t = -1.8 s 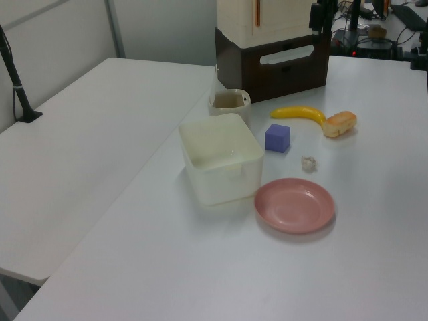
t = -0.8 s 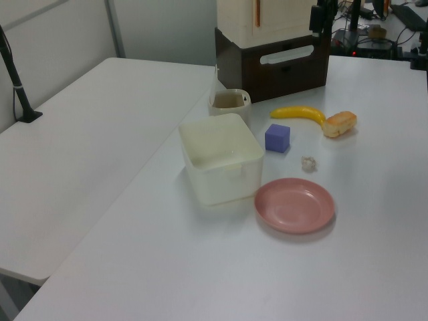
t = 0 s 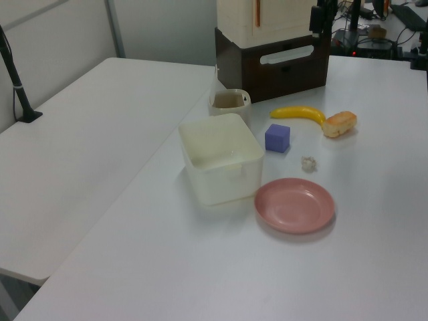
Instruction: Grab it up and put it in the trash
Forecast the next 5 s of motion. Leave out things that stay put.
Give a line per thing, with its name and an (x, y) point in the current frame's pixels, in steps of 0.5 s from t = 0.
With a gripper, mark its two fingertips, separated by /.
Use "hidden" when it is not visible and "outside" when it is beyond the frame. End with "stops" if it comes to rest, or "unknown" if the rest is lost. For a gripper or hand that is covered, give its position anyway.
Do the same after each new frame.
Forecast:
gripper: (326, 35)/(316, 46) (326, 35)/(316, 46) (326, 35)/(316, 46) (326, 36)/(316, 47) (325, 37)/(315, 47) (325, 38)/(315, 49) (306, 79)/(300, 99) (299, 100)/(295, 123) (314, 111)/(313, 135) (317, 125)/(319, 149) (315, 139)/(319, 164)

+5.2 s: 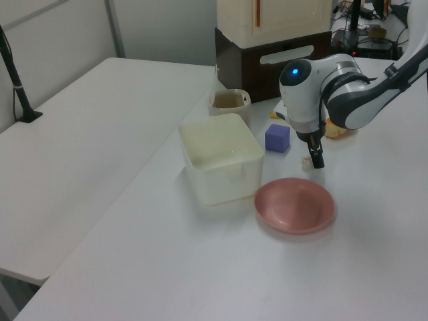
crumpled white paper ball: (308, 163) (308, 163) (308, 163) (309, 163) (305, 153) (304, 117) (298, 78) (272, 76) (245, 84) (239, 78) hidden
gripper: (314, 142)/(319, 166) (307, 140)/(311, 164) (305, 144)/(309, 167) (307, 152)/(310, 164) (307, 157)/(308, 161) (304, 113)/(306, 115) (296, 77)/(297, 79) (272, 66)/(271, 67) (245, 82)/(243, 83) (241, 76)/(239, 78) (247, 74)/(233, 81)

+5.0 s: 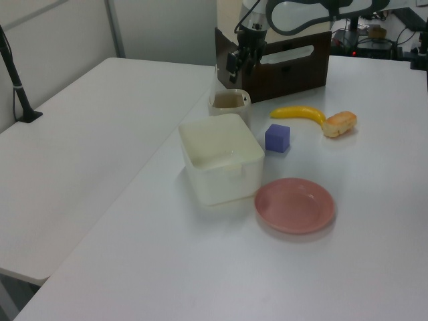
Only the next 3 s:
gripper: (247, 74)/(233, 81) (261, 68)/(247, 81) (273, 61)/(268, 76) (300, 29)/(292, 40) (320, 23)/(311, 33) (328, 34)/(318, 44) (324, 40)/(312, 50)

